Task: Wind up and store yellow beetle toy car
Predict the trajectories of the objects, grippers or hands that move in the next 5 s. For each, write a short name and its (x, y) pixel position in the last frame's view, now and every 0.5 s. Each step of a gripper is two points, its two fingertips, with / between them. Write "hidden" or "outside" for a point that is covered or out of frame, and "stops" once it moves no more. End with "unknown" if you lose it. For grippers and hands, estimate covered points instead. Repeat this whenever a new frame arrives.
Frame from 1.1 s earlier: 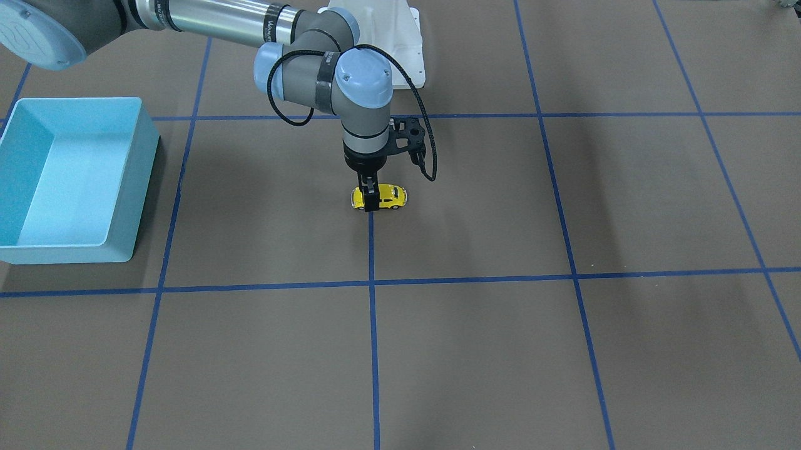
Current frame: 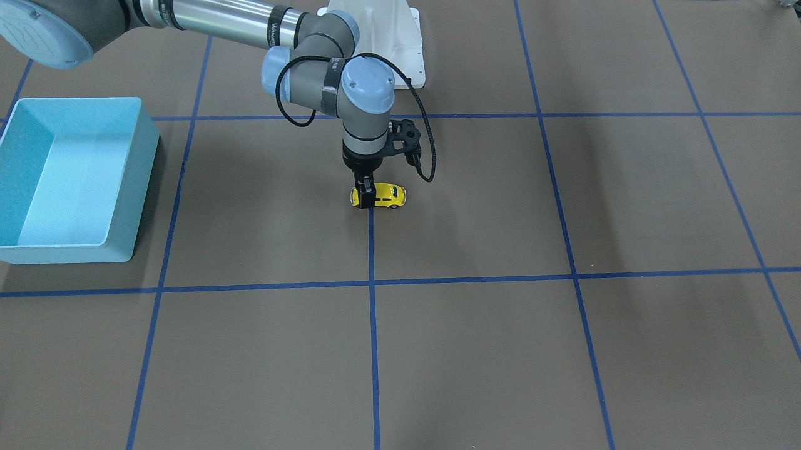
yellow beetle toy car: (379, 196) (379, 196) (380, 197) (374, 201) (335, 216) (236, 218) (130, 213) (81, 186) (64, 177) (87, 190) (84, 198)
robot's right gripper: (357, 174)/(365, 208) (357, 181)/(364, 211) (356, 187)/(362, 215) (358, 198)/(362, 217) (316, 212)/(319, 234) (213, 216)/(211, 241) (95, 202)/(85, 228) (36, 172)/(26, 196) (26, 160)/(22, 183) (31, 154)/(29, 181) (30, 143)/(26, 185)

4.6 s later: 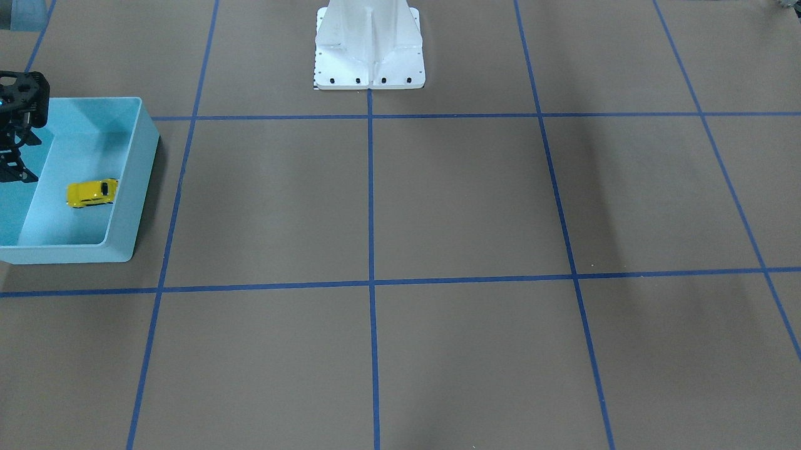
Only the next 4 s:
yellow beetle toy car: (93, 193) (82, 199) (71, 206) (61, 213) stops
robot's right gripper: (32, 150)/(30, 182) (22, 144)/(16, 187) outside outside outside outside outside stops

